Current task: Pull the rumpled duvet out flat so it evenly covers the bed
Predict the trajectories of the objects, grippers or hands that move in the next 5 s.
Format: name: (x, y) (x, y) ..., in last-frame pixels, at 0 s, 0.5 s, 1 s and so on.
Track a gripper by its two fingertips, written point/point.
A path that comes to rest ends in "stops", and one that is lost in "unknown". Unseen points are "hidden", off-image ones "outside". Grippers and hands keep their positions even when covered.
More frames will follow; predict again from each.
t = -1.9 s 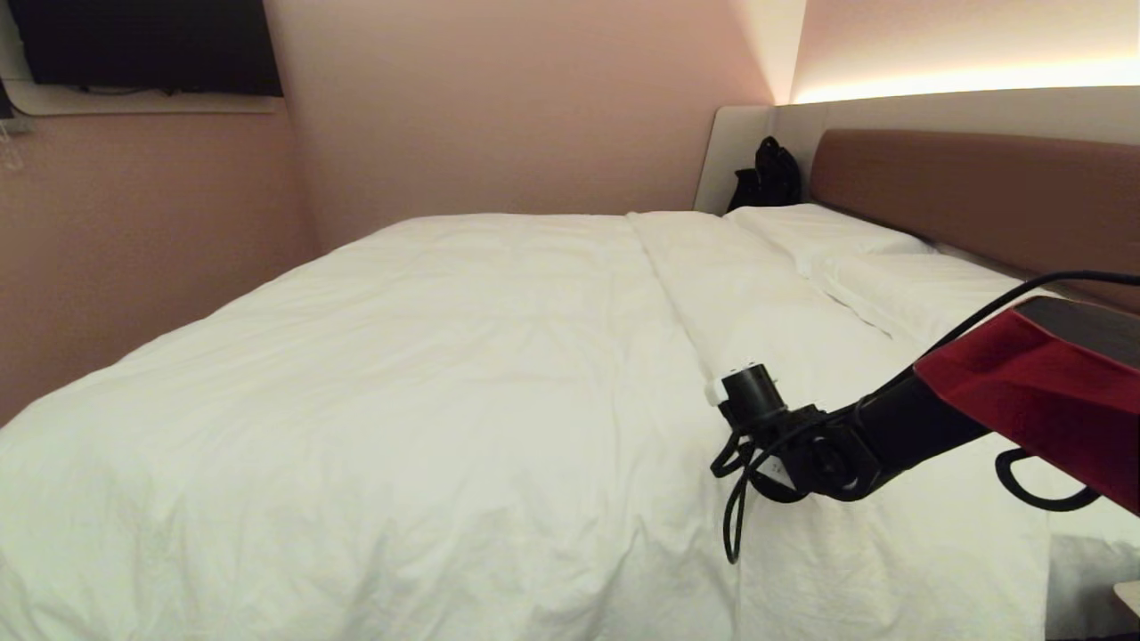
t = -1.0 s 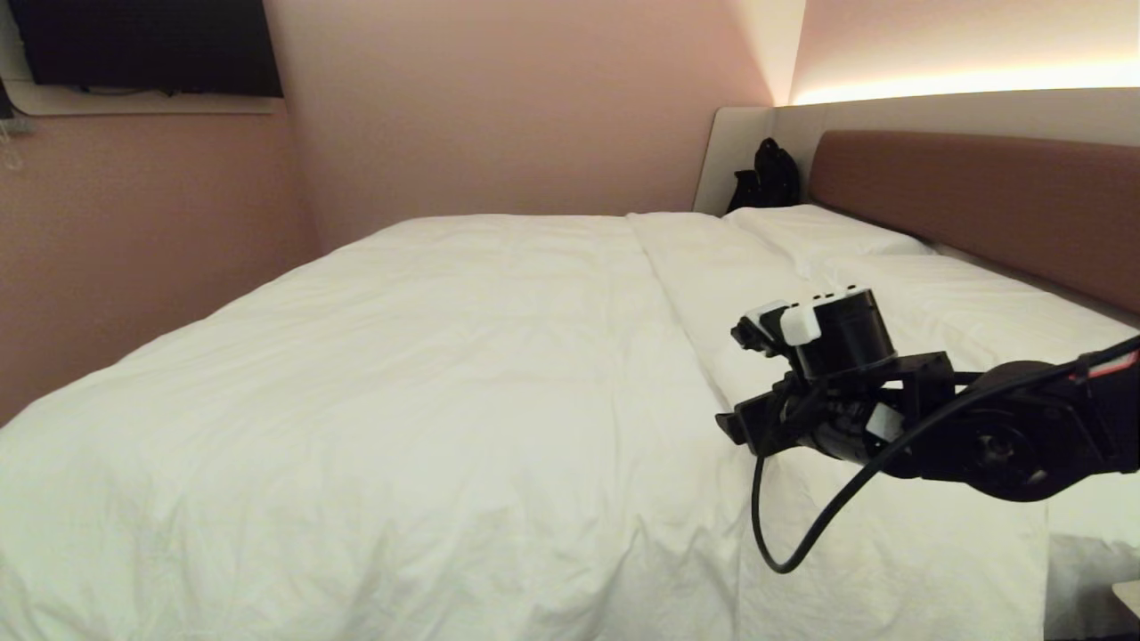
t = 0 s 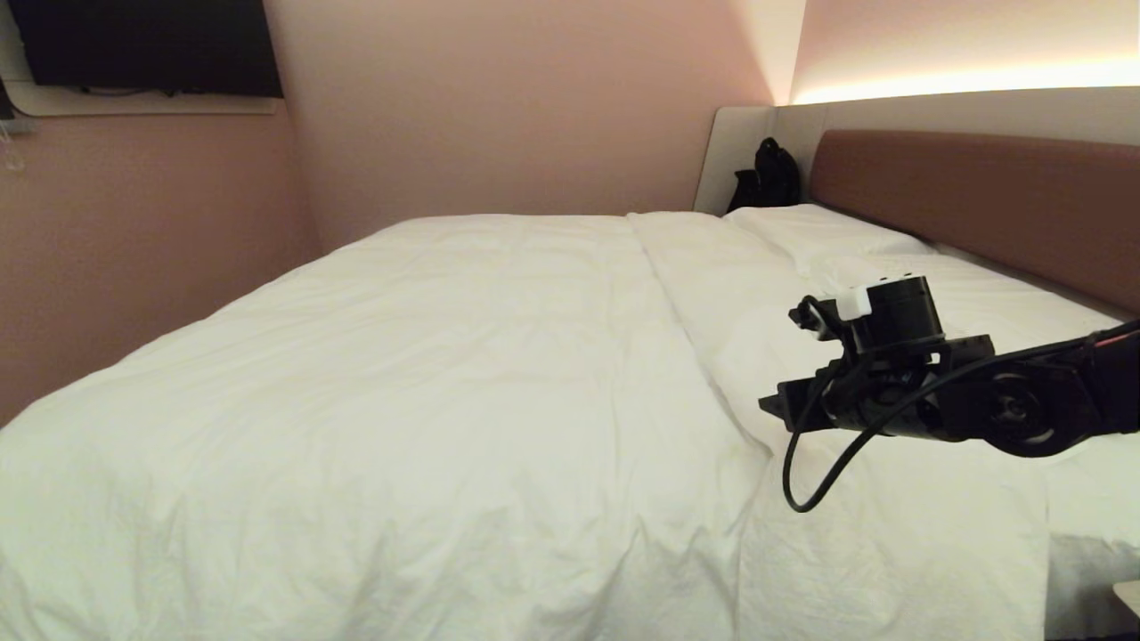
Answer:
robot's right gripper: (766, 402)/(818, 393) (803, 395)/(804, 395) (793, 391)/(794, 391) (784, 431)/(784, 431) (795, 481)/(796, 481) (812, 504)/(813, 504) (815, 451)/(816, 451) (824, 414)/(824, 414) (832, 455)/(833, 455) (848, 496)/(849, 496) (860, 504)/(860, 504)

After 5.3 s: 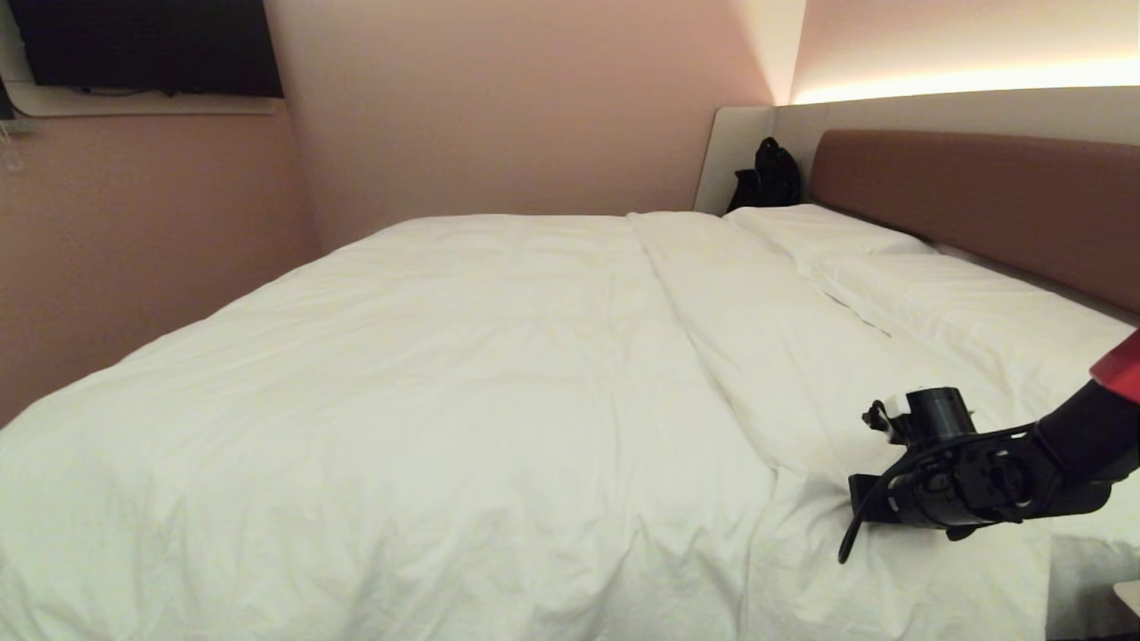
robot's right gripper: (868, 509)/(868, 509) (879, 516)/(880, 516) (890, 518)/(890, 518) (900, 506)/(900, 506) (867, 448)/(867, 448) (779, 430)/(780, 430) (773, 490)/(773, 490) (808, 541)/(809, 541) (876, 515)/(876, 515) (985, 469)/(985, 469) (972, 443)/(972, 443)

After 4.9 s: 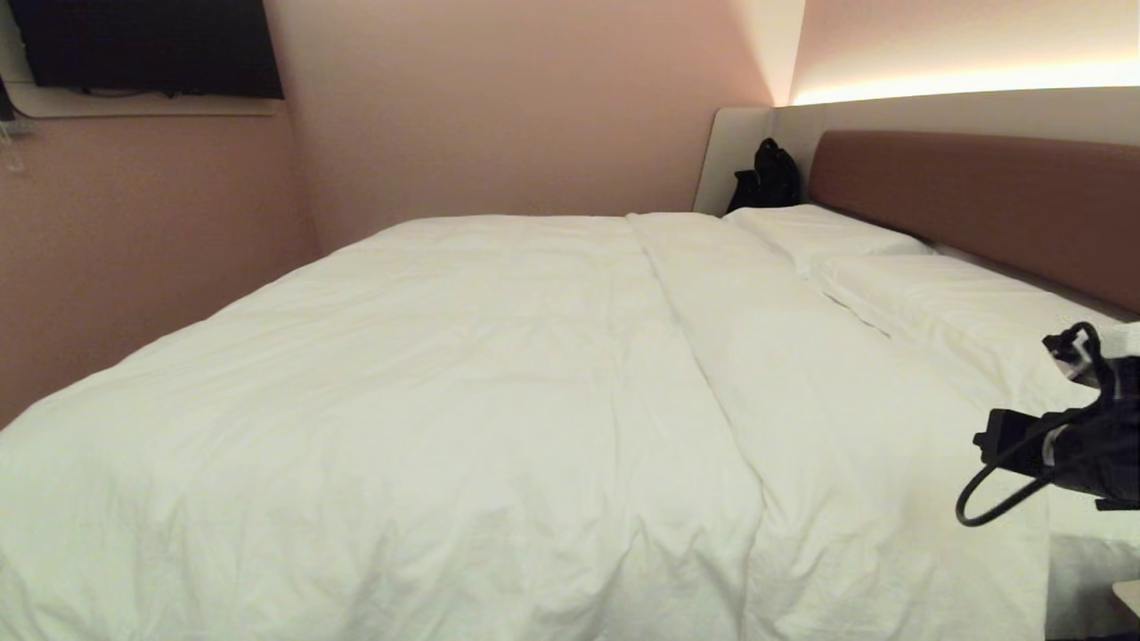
robot's right gripper: (977, 444)/(978, 444) (950, 431)/(950, 431) (962, 486)/(963, 486) (1019, 547)/(1020, 547) (1068, 570)/(1069, 570) (1014, 521)/(1014, 521) (854, 455)/(854, 455) (833, 488)/(833, 488) (831, 513)/(831, 513) (895, 486)/(895, 486) (1007, 484)/(1007, 484)

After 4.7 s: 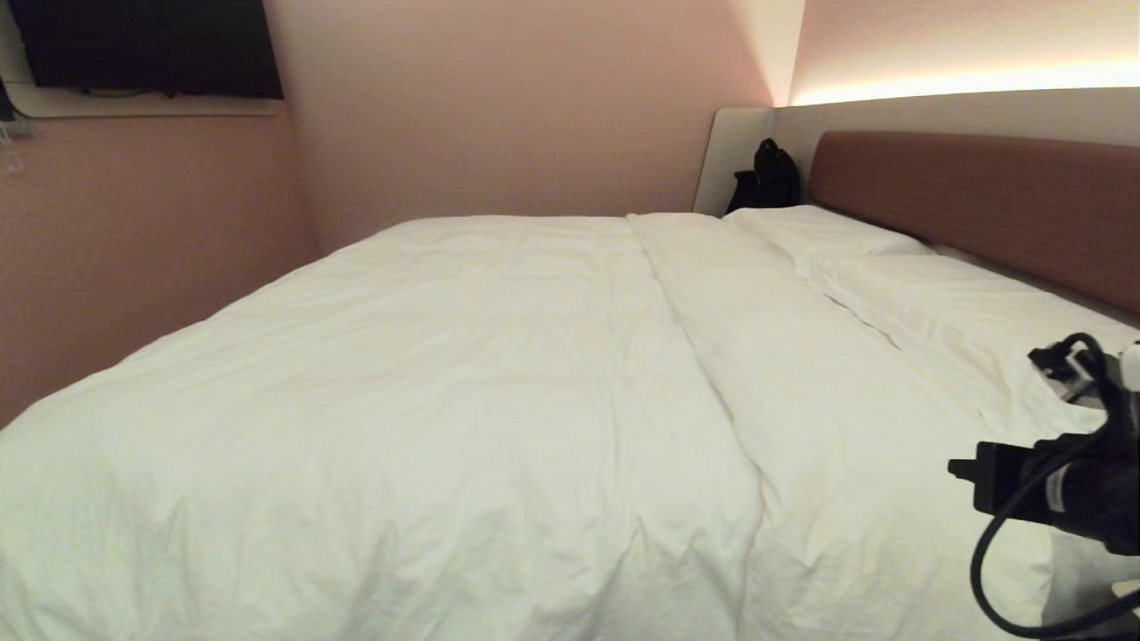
robot's right gripper: (949, 470)/(950, 470) (1044, 505)/(1044, 505) outside outside outside outside outside outside outside outside outside

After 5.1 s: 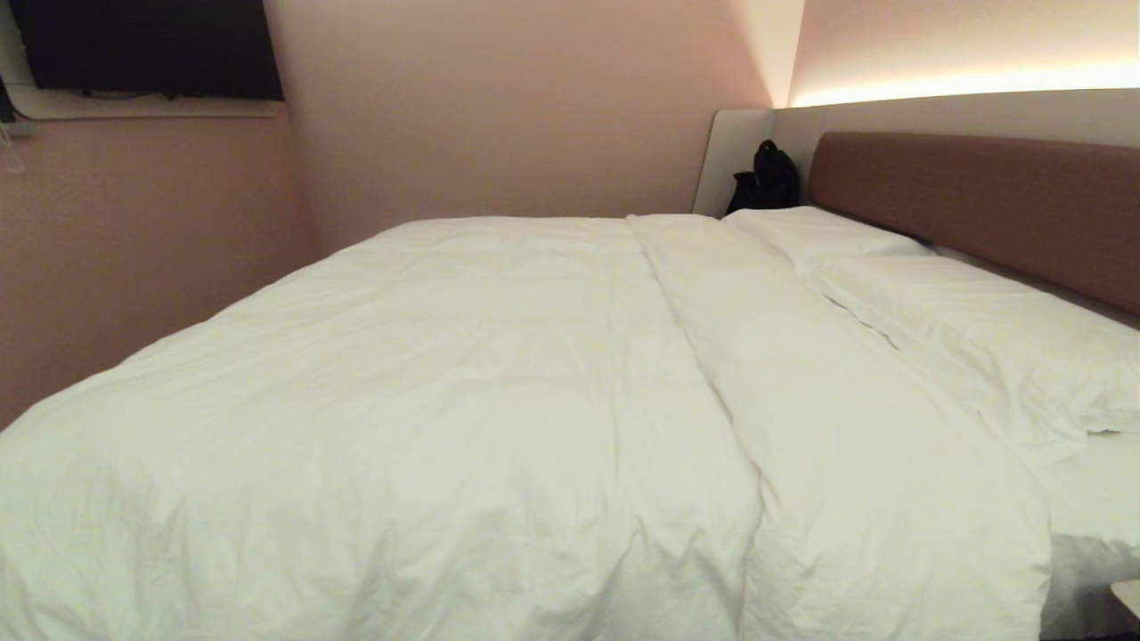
white duvet: (540, 438) (540, 438) (540, 438) (540, 438) (562, 440) (587, 443) (614, 442) (643, 440) (672, 438) (702, 436) (729, 434)

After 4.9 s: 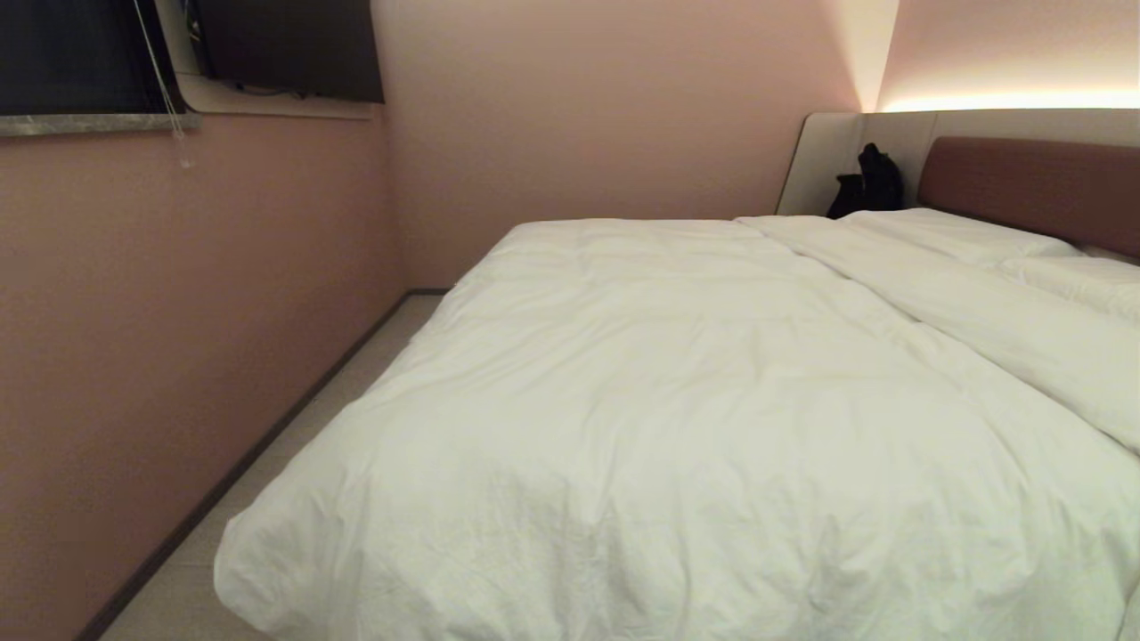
white duvet: (721, 434) (748, 434) (753, 433) (773, 432) (794, 431) stops
robot's left gripper: outside outside outside outside outside outside outside outside outside outside (205, 523)/(206, 523)

